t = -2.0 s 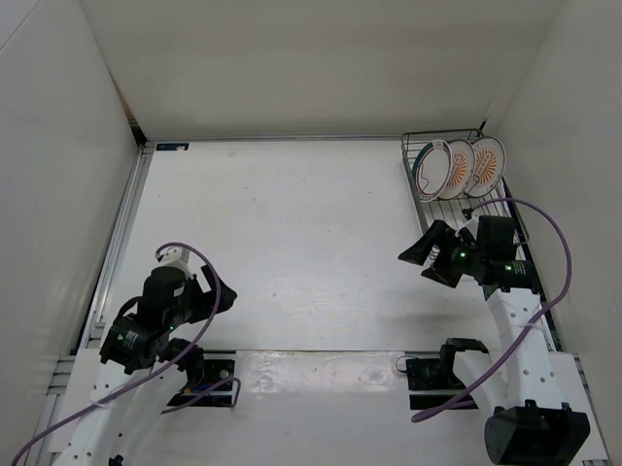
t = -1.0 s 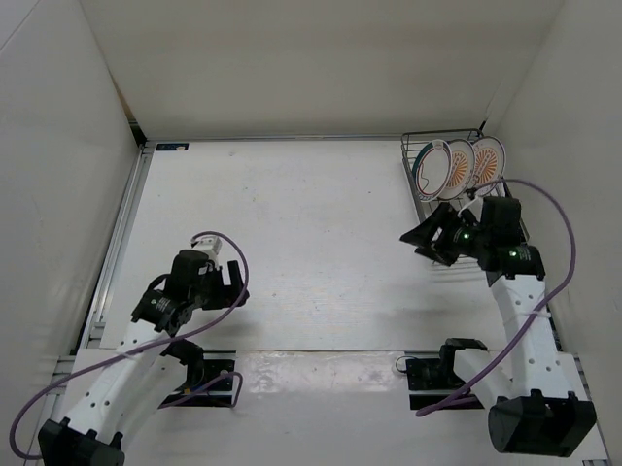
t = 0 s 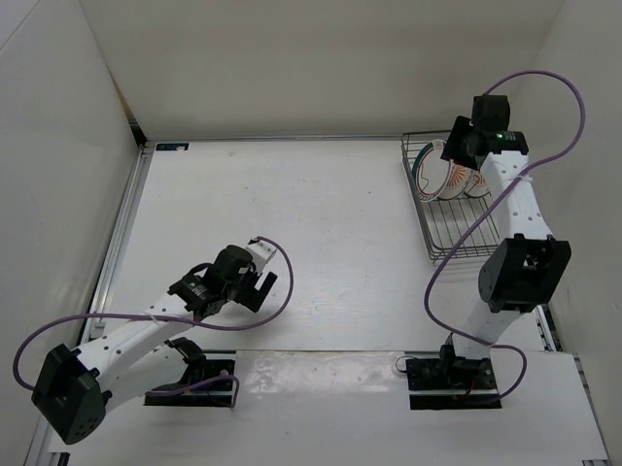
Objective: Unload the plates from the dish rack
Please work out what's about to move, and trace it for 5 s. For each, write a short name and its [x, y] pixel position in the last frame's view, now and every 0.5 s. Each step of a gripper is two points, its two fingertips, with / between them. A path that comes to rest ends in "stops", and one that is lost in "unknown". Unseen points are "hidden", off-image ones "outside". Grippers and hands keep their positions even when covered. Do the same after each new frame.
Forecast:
green-rimmed white plate: [432, 171] [432, 171] [432, 171] [443, 152] [363, 184] [280, 260] [247, 267] [243, 271] stops
robot's left gripper: [236, 275]/[262, 293] [232, 273]/[258, 291] [232, 276]/[258, 294] [232, 277]/[257, 295] [222, 274]/[251, 289] [187, 291]/[222, 298] [197, 307]/[230, 312] [189, 299]/[223, 301] stops
robot's right gripper: [448, 157]/[469, 164] [440, 168]/[454, 171] [449, 172]/[449, 172] [458, 155]/[458, 155] [409, 163]/[409, 163] [301, 257]/[301, 257] [266, 262]/[271, 263] [277, 261]/[295, 262] [379, 141]/[408, 146] [465, 154]/[488, 165] [460, 170]/[470, 176]

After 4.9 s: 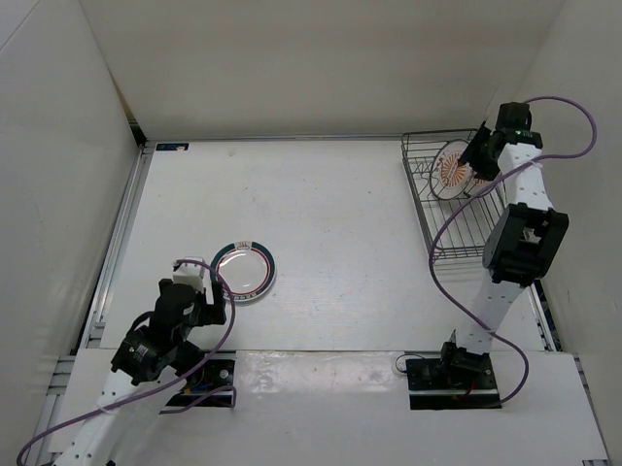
orange sunburst plate: [453, 169] [453, 164] [463, 154] [424, 161] [367, 246] [341, 280] stops
black wire dish rack: [461, 194] [456, 189] [452, 186] stops
robot's right gripper: [460, 166]/[474, 175] [464, 172]/[468, 175] [469, 168]/[469, 168] [457, 150]/[457, 150] [371, 274]/[371, 274] [354, 292]/[358, 295] [351, 281]/[369, 291] [388, 261]/[407, 262] [474, 188]/[493, 199] [488, 168]/[509, 181] [493, 168]/[500, 172]

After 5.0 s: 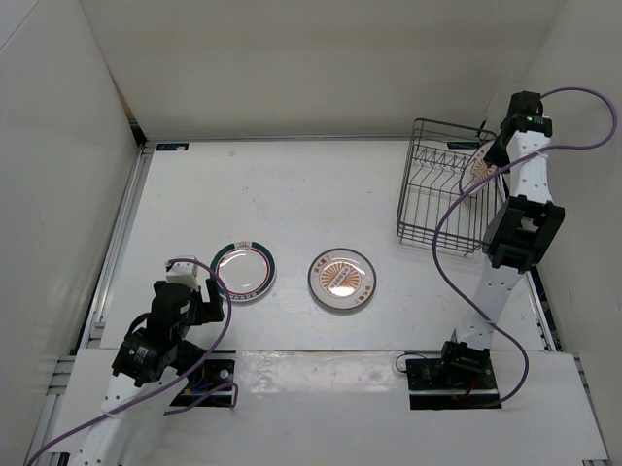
orange sunburst plate: [480, 168] [479, 166] [485, 159] [454, 157] [381, 228] [358, 271] [350, 278] [348, 277] [351, 280] stops
robot's right gripper: [493, 168]/[500, 172] [494, 173]/[494, 173] [495, 169]/[495, 169] [490, 153]/[490, 153] [398, 241]/[398, 241] [380, 287]/[380, 287] [370, 288]/[370, 288] [359, 282]/[370, 294] [369, 279]/[391, 292] [408, 264]/[408, 264] [392, 190]/[411, 193]

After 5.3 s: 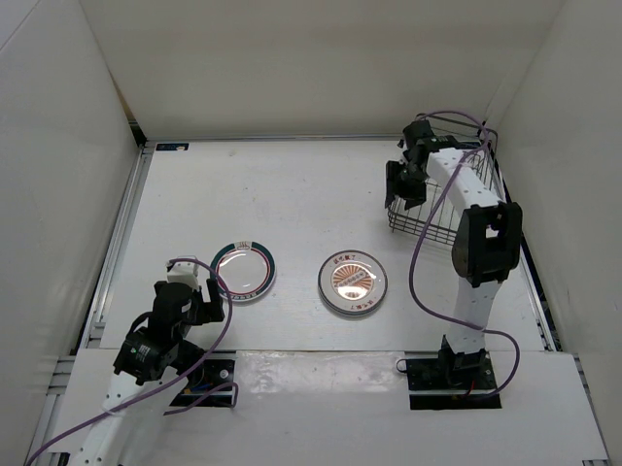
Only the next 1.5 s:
black wire dish rack: [444, 181] [452, 183] [458, 192] [463, 194]
robot's right gripper: [388, 207]/[404, 208] [400, 223]/[400, 223] [408, 237]/[410, 237] [410, 244]/[434, 243]

